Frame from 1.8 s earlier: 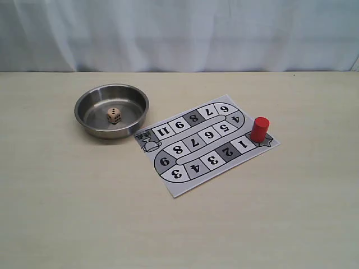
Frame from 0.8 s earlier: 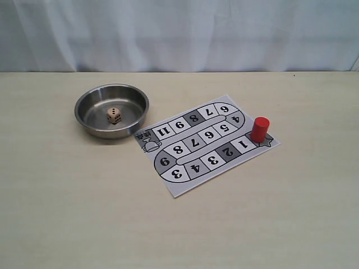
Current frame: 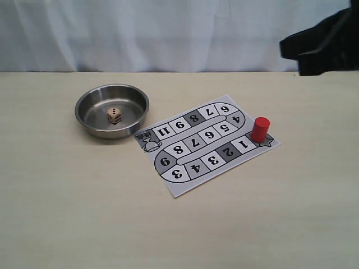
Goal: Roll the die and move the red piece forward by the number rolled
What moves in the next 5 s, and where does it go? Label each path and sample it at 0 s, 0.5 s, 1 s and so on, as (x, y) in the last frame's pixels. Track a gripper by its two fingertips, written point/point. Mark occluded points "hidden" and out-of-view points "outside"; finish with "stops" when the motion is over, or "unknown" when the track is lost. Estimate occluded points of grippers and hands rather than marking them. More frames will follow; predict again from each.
wooden die: (114, 115) (114, 115) (114, 115) (114, 115) (114, 115) hidden hidden hidden hidden (133, 93) (193, 113)
robot's right gripper: (281, 47)/(283, 46) (162, 72)/(182, 61) (110, 89)/(130, 80) (104, 96)/(126, 87) (99, 102)/(122, 96) (104, 112)/(125, 106) (99, 117)/(119, 109) (103, 116)/(115, 111) (91, 87)/(104, 82) (107, 90)/(121, 84) (235, 94)/(251, 89)

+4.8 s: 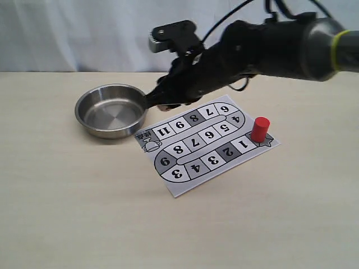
wooden die: (165, 104) (235, 126) (305, 148) (318, 176) (294, 208) (270, 240) (260, 258) (259, 267) stops
robot's right gripper: (154, 99)/(168, 93) (315, 128)/(333, 124) (330, 146)/(348, 143) (314, 152)/(331, 149) (312, 152)/(328, 149) (256, 149)/(293, 153) (262, 145)/(300, 147) (288, 144)/(311, 142) (312, 169)/(313, 169) (312, 166)/(314, 165) (313, 162)/(315, 162)

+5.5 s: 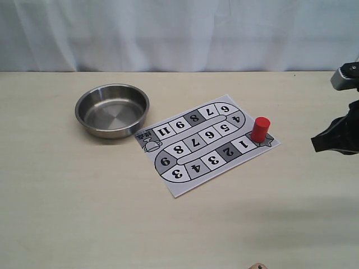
robot's right gripper: (318, 141)/(320, 141) (319, 137)/(321, 137) (324, 133)/(327, 133) (317, 159)/(319, 158) (299, 243)/(300, 240) outside outside outside (288, 187)/(292, 184) (258, 134)/(284, 131) (248, 117)/(277, 113)

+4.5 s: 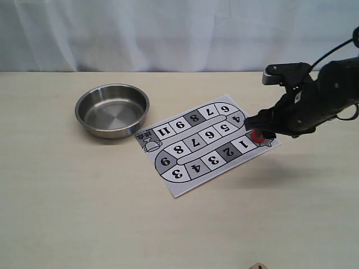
red cylindrical game piece: (260, 129) (260, 129) (260, 129) (260, 129) (249, 128) (239, 130) (233, 132) (227, 134) (227, 143) stops
robot's right gripper: (258, 134)/(284, 131) (248, 117)/(277, 113) (249, 123)/(270, 123) (252, 127)/(269, 127) (247, 124)/(263, 121) (232, 128)/(248, 124) (232, 137)/(248, 133) (217, 130)/(234, 126) (216, 145)/(234, 140) (211, 136)/(235, 130) (239, 113)/(240, 113)

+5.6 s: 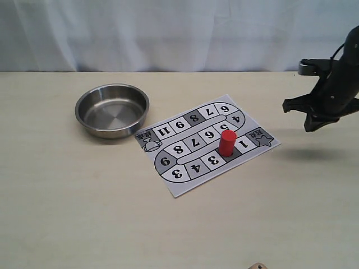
robot's right gripper: (307, 128)/(309, 128) (324, 129)/(326, 129) (347, 96)/(350, 96) outside outside outside outside outside outside outside outside

